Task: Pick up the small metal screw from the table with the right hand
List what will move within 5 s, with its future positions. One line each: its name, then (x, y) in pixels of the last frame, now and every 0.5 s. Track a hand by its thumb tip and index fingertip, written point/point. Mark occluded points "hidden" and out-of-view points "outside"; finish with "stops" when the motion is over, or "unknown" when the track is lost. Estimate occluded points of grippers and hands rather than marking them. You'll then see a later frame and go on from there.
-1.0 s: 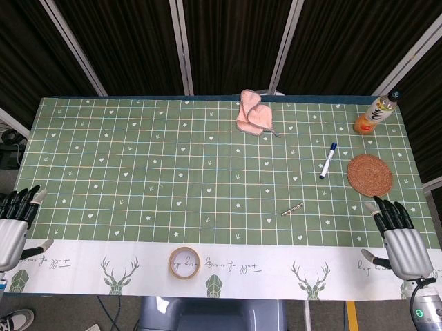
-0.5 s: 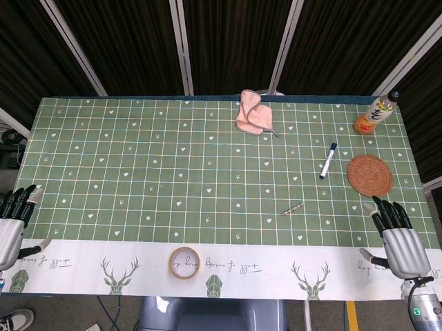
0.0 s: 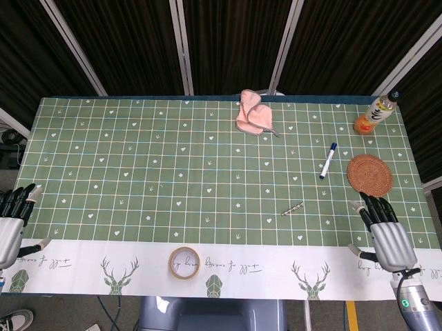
right robot hand: (349, 246)/(351, 202) (310, 232)/(310, 205) (300, 225)/(299, 200) (290, 220)/(290, 196) (285, 216)/(287, 192) (283, 214)/(284, 190) (282, 211)/(282, 191) (280, 210)/(280, 193) (280, 210)/(280, 196) (281, 209)/(280, 199) (280, 206)/(280, 198)

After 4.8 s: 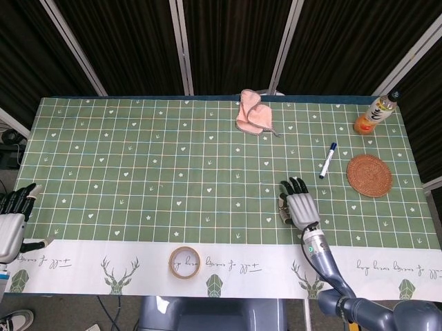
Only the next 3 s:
small metal screw: (291, 205) (288, 201) (277, 188) (268, 176) (264, 169) (263, 165) (264, 163)
right robot hand: (281, 209)/(280, 201) (278, 201)/(279, 194) (276, 183)/(277, 178) (269, 173)/(271, 169) (264, 169)/(265, 165) (262, 166)/(264, 162) (262, 163)/(263, 159)

